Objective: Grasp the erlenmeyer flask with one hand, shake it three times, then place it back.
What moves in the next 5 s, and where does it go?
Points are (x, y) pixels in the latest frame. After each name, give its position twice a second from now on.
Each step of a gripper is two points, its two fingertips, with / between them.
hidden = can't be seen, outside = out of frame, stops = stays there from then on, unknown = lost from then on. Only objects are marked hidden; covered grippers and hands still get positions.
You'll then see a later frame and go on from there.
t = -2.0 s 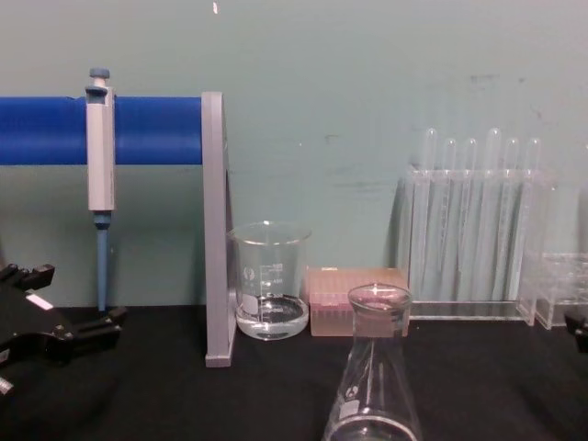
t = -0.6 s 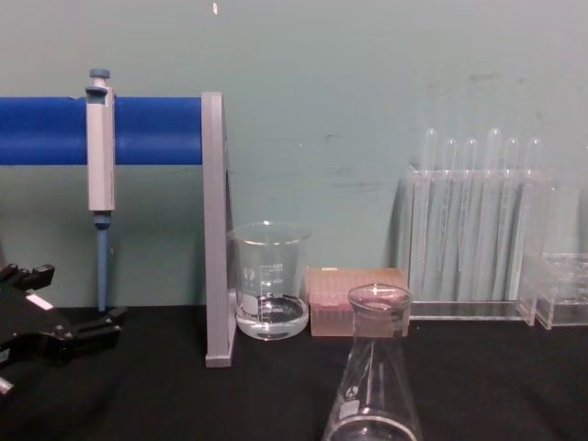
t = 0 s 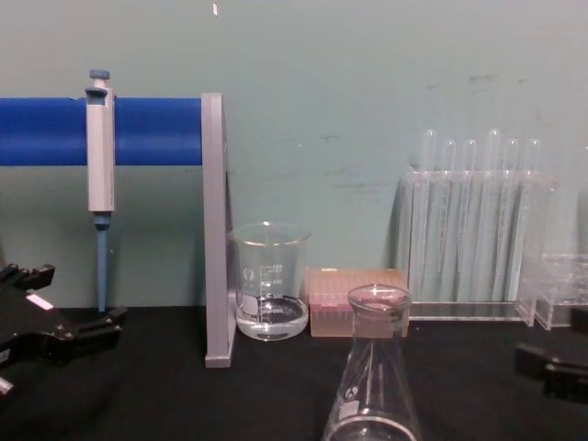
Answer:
robot's right gripper: (522, 354)/(577, 314) (441, 361)/(487, 316) (396, 361)/(440, 319) (363, 355)/(407, 317) (345, 350)/(389, 312) (337, 348)/(381, 310) (339, 348)/(384, 309) (339, 347)/(384, 308) (341, 344)/(380, 311) (351, 335)/(372, 318) (351, 335)/(372, 318)

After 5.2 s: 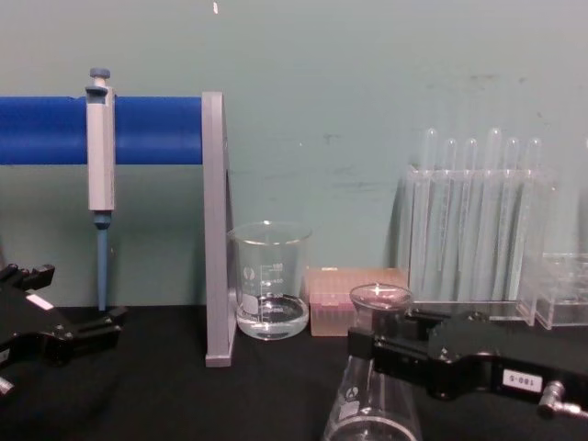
glass erlenmeyer flask: (375, 394) (389, 342) (435, 246) (501, 243) (443, 246) (380, 251) (297, 264) (398, 234) (551, 225) (504, 220) (397, 235)
robot's right gripper: (352, 334)/(373, 317) (371, 275)/(394, 263) (427, 179)/(457, 175) (492, 177)/(526, 175) (481, 184)/(514, 182) (359, 182)/(389, 174) (278, 187)/(310, 175) (385, 165)/(415, 157) (543, 159)/(577, 155) (499, 154)/(531, 150) (344, 163)/(374, 156)

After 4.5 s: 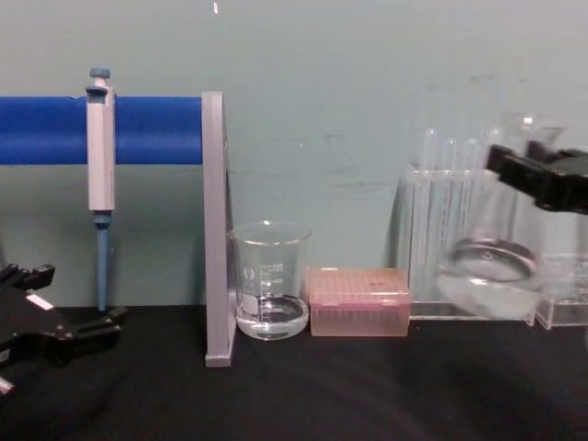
glass erlenmeyer flask: (504, 220) (397, 235) (327, 245) (439, 234) (523, 234) (460, 246) (371, 267) (372, 280) (371, 309) (374, 349) (373, 373)
robot's right gripper: (499, 154)/(531, 150) (344, 163)/(374, 156) (304, 171)/(334, 164) (424, 164)/(454, 159) (543, 169)/(576, 166) (442, 176)/(471, 172) (357, 195)/(385, 188) (360, 204)/(388, 196) (356, 237)/(383, 228) (353, 289)/(379, 276) (351, 313)/(377, 298)

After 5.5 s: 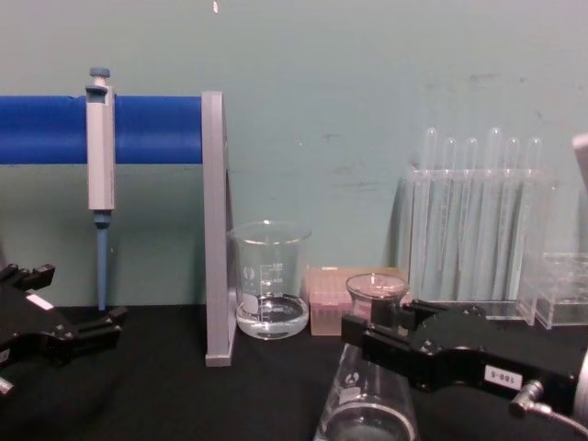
robot's right gripper: (347, 320)/(373, 305) (347, 328)/(372, 313) (346, 330)/(371, 314) (346, 330)/(371, 315) (338, 337)/(377, 313) (331, 342)/(386, 308) (330, 343)/(385, 307) (369, 375)/(423, 334) (466, 374)/(523, 343) (506, 266)/(578, 244) (514, 248)/outside

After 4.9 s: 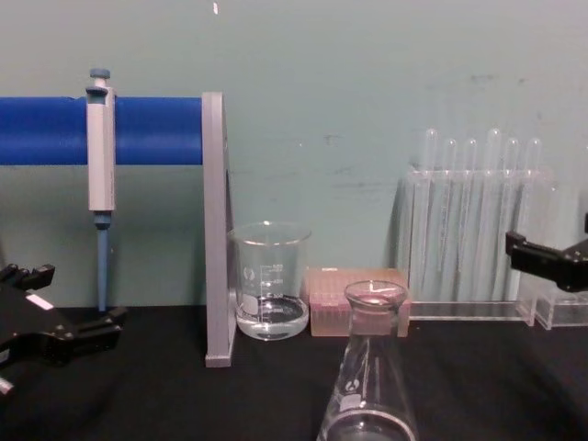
robot's right gripper: (514, 238)/outside (514, 311)/outside (511, 334)/(585, 318) stops

